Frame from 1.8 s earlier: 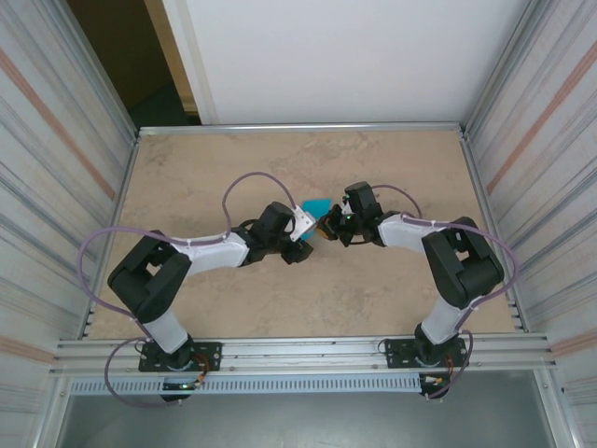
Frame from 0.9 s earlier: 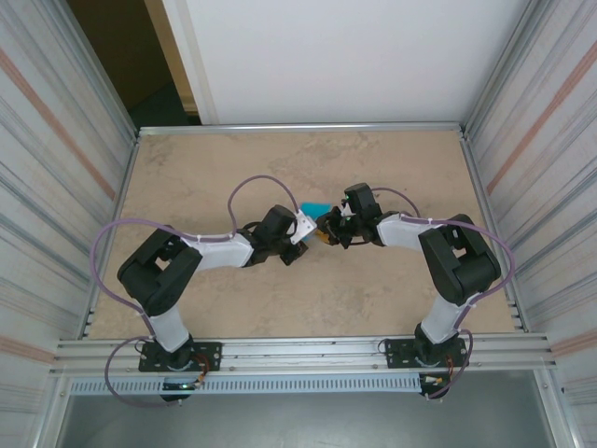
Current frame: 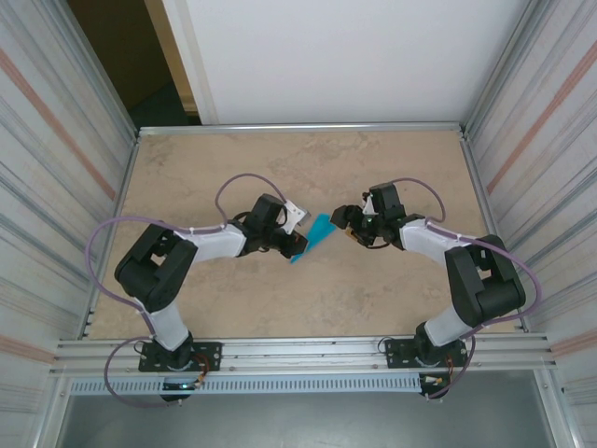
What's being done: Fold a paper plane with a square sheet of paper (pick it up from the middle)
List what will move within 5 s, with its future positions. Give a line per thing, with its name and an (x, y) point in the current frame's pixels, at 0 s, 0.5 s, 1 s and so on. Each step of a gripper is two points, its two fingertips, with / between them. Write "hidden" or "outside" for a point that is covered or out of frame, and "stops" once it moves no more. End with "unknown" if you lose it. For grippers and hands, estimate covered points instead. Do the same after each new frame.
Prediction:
robot's left gripper: (307, 244)/(308, 245) (312, 251)/(313, 252) (313, 250)/(314, 250) (313, 251)/(314, 251) (312, 251)/(314, 250) (308, 251)/(313, 251) (301, 251)/(309, 252) stops
robot's right gripper: (331, 220)/(345, 231) (324, 229)/(340, 237) (322, 238)/(337, 245) stops

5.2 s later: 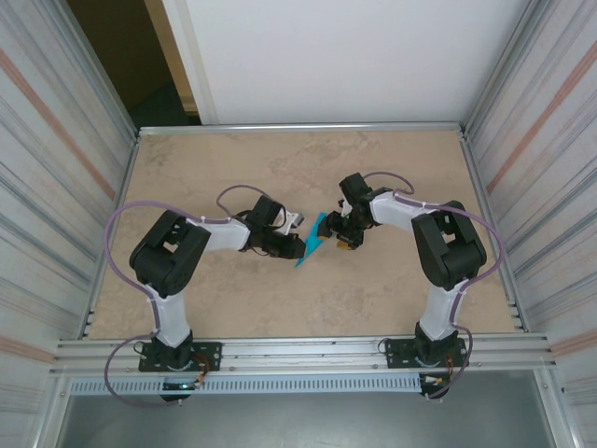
robot's right gripper: (320, 238)/(336, 244) (316, 234)/(334, 237) (316, 229)/(333, 231) (317, 229)/(334, 232) (317, 229)/(334, 232) (317, 229)/(334, 232) (317, 229)/(334, 232) (318, 229)/(334, 233) (318, 230)/(334, 233) (317, 229)/(334, 232) (324, 224)/(342, 229)

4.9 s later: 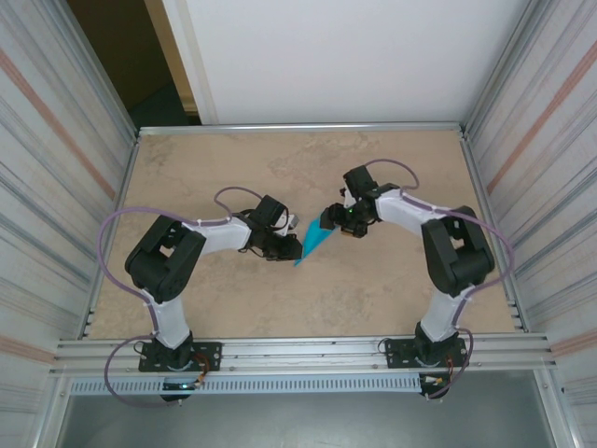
robot's left gripper: (298, 258)/(301, 258) (298, 258)/(301, 258) (298, 258)/(301, 258) (298, 258)/(302, 258) (298, 258)/(302, 258) (298, 258)/(302, 258) (298, 248)/(303, 247) (310, 246)/(311, 246) (309, 251)/(310, 251) stops
robot's right gripper: (323, 227)/(341, 232) (308, 229)/(313, 230) (307, 234)/(310, 235) (308, 234)/(311, 235) (310, 237)/(313, 237) (310, 238)/(313, 238) (309, 237)/(312, 238) (309, 237)/(312, 237) (308, 236)/(311, 237) (314, 224)/(319, 225) (315, 227)/(320, 228)

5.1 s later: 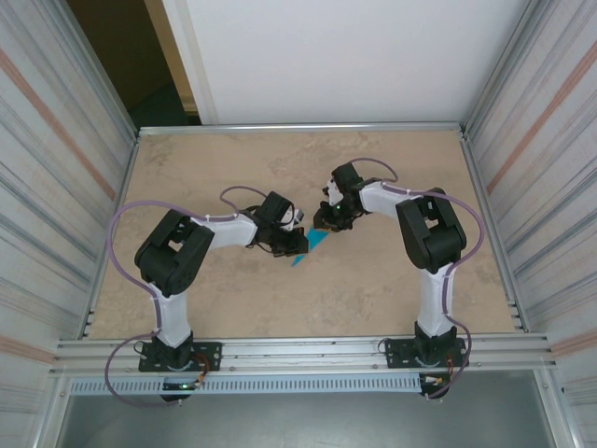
robot's left gripper: (308, 252)/(309, 252) (307, 251)/(309, 251) (312, 244)/(314, 244) (309, 249)/(310, 248) (303, 256)/(304, 255) (298, 261)/(299, 261) (285, 276)/(286, 276) (307, 249)/(308, 249) stops

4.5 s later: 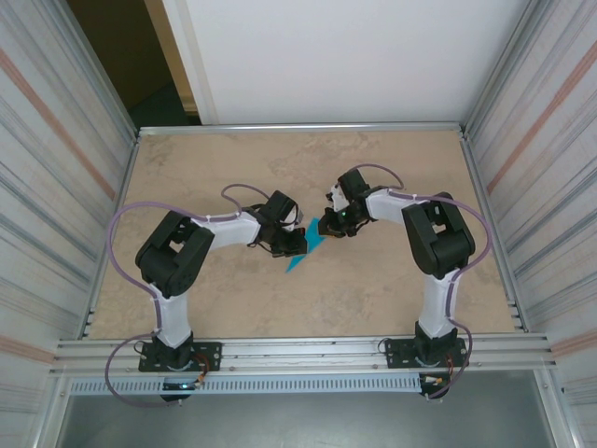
blue folded paper: (309, 241) (309, 241) (309, 241) (308, 241) (308, 241) (307, 242) (307, 242) (308, 242) (305, 242) (289, 242) (285, 241)
robot's left gripper: (305, 253)/(306, 253) (306, 253)/(306, 252) (311, 246)/(311, 246) (309, 246)/(310, 246) (298, 222)/(310, 219) (238, 233)/(261, 224) (233, 235)/(258, 226) (234, 237)/(259, 228) (230, 235)/(254, 223) (230, 234)/(249, 220) (246, 246)/(262, 234)
robot's right gripper: (319, 233)/(321, 234) (318, 232)/(320, 233) (317, 232)/(319, 233) (335, 211)/(337, 212) (335, 207)/(346, 211) (304, 229)/(324, 234) (310, 236)/(325, 243) (315, 241)/(321, 244) (314, 233)/(314, 233) (287, 224)/(287, 224) (305, 236)/(305, 237)

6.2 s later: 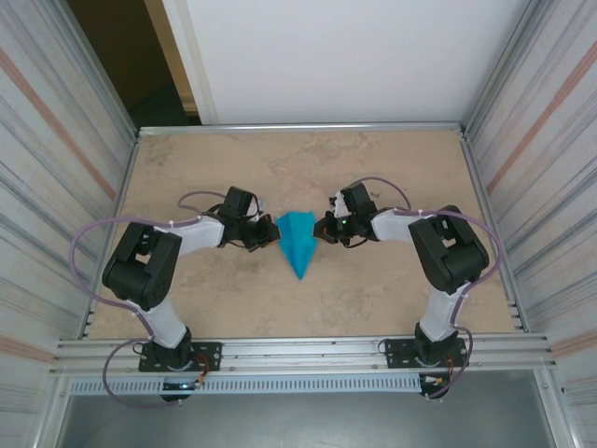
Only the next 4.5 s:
blue folded paper: (297, 239) (297, 237) (296, 239) (296, 239) (295, 240) (295, 240) (294, 241) (298, 235) (301, 230) (318, 200)
robot's left gripper: (280, 238)/(281, 238) (278, 236)/(279, 236) (280, 238)/(280, 238) (280, 238)/(281, 238) (280, 239)/(281, 238) (280, 239)/(281, 238) (281, 239)/(282, 239) (280, 239)/(283, 237) (248, 230)/(262, 221) (230, 238)/(253, 226)
robot's right gripper: (312, 234)/(312, 234) (319, 232)/(320, 232) (313, 234)/(325, 237) (297, 250)/(310, 251) (298, 243)/(315, 244) (287, 253)/(301, 253) (287, 253)/(299, 252) (293, 253)/(300, 253) (305, 240)/(306, 240) (322, 209)/(324, 209)

